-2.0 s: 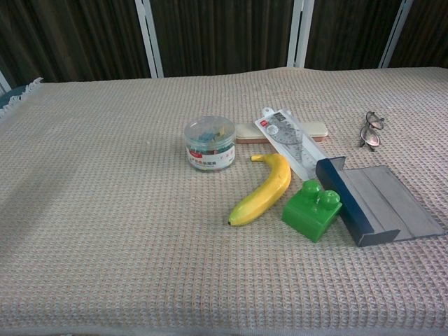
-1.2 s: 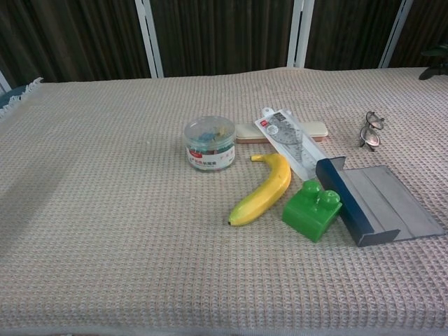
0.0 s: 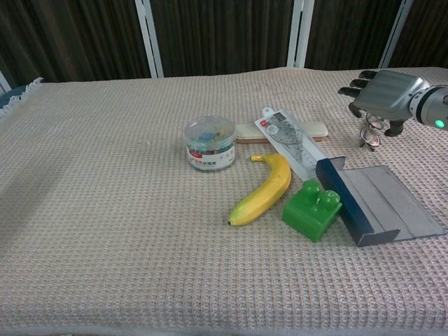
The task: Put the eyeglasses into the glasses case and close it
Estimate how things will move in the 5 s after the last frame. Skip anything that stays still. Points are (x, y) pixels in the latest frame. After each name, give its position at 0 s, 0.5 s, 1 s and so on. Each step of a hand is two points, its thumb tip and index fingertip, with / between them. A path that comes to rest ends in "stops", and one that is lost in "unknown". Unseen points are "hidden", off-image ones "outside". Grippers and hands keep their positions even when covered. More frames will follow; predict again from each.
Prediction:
wire-rimmed eyeglasses: (372, 131) (372, 131) (393, 134) (402, 139) (402, 139) (402, 139) (401, 138) (393, 131) (384, 130) (379, 161) (376, 189)
five-fingered robot hand: (386, 134)/(359, 116) (391, 141)/(366, 125) (417, 142)/(392, 127) (420, 146)/(402, 132) (410, 139)/(402, 131) (406, 139)/(402, 133) (402, 135)/(400, 133) (396, 127)/(395, 125) (390, 124)/(388, 122) (386, 152)/(381, 150) (379, 179)/(372, 177)

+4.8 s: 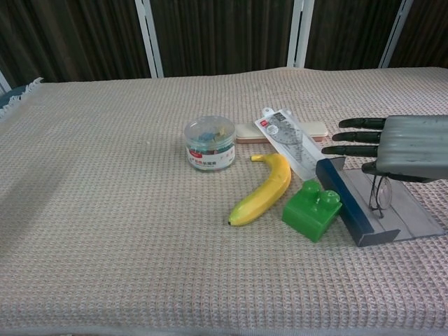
wire-rimmed eyeglasses: (381, 185) (369, 196) (360, 205) (363, 205) (361, 204) (355, 202) stops
green toy block: (311, 211) (310, 216) (309, 220) stops
five-fingered robot hand: (385, 174)/(378, 172) (371, 186)/(362, 185) (360, 194)/(351, 196) (364, 194)/(355, 194) (362, 192)/(351, 194) (363, 191)/(337, 188) (375, 181)/(328, 166) (404, 176)/(357, 151) (433, 191)/(393, 171) (434, 205)/(398, 187) (428, 216)/(394, 197)

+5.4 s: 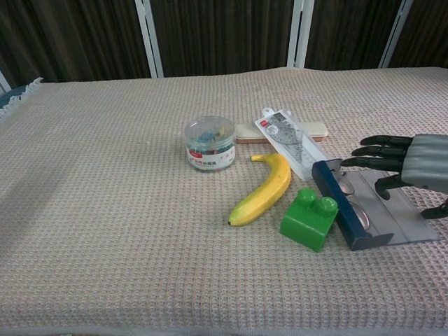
wire-rimmed eyeglasses: (352, 202) (328, 198) (318, 195) (319, 195) (331, 197) (360, 203) (381, 212) (375, 212) (368, 208) hidden hidden
dark blue glasses case: (370, 206) (351, 202) (342, 199) (337, 198) (351, 199) (381, 205) (392, 213) (376, 212) (367, 207) (363, 203) (363, 201)
green toy block: (309, 220) (287, 220) (281, 219) stops
packaged ruler set: (292, 144) (290, 140) (286, 138) (284, 138) (287, 140) (291, 143) stops
five-fingered robot hand: (423, 214)/(387, 197) (399, 207)/(382, 199) (384, 199)/(370, 192) (368, 191)/(355, 188) (387, 192)/(372, 188) (422, 196)/(407, 191) (429, 202)/(422, 199) (403, 198)/(396, 195) (384, 192)/(375, 188) (362, 181)/(343, 173) (375, 171)/(336, 147)

